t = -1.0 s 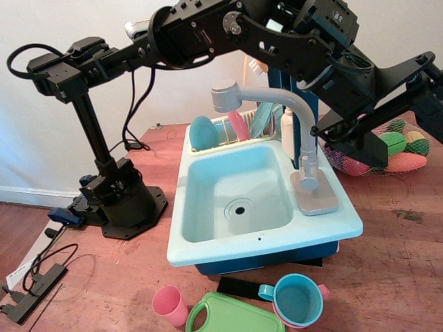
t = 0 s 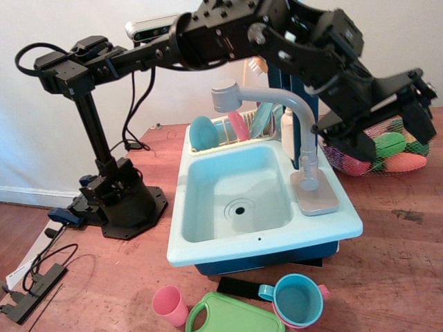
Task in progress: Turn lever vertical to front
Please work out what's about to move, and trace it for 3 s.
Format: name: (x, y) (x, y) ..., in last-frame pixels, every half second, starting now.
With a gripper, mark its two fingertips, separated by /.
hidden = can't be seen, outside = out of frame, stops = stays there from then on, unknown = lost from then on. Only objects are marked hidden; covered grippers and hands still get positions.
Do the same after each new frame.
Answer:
black robot gripper: (372, 161)/(428, 141) (352, 150)/(404, 133) (339, 165)/(386, 154) (336, 173)/(381, 166) (335, 168)/(379, 164) (310, 173)/(351, 171) (260, 175)/(294, 174)

